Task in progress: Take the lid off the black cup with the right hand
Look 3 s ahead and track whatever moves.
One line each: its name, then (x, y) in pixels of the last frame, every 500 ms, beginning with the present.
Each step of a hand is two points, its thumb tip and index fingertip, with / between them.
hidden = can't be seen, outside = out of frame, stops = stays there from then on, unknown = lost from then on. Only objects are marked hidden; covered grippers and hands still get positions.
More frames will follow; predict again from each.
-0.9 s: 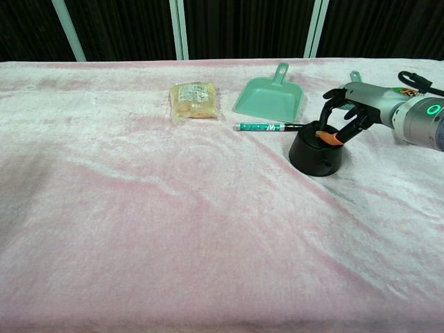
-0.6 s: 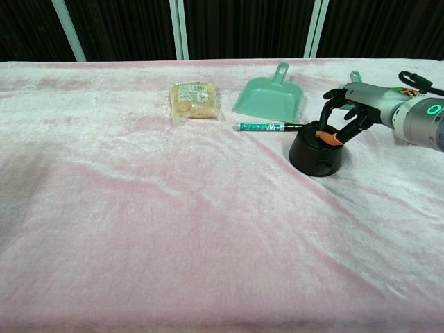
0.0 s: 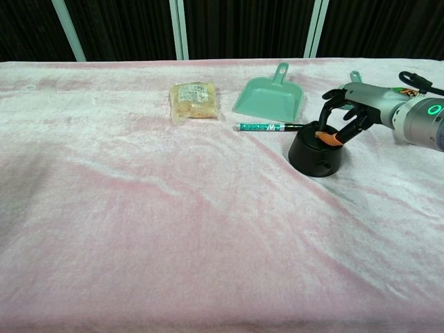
round black lid: (319, 137) (316, 137) (317, 129) (359, 110) (407, 136) (423, 179) (422, 186)
five-fingered robot hand: (316, 134)/(321, 131) (314, 133)/(317, 130) (314, 123)/(318, 120) (356, 104)/(360, 100) (405, 130)/(410, 126) (421, 174)/(428, 163) (418, 181)/(434, 144)

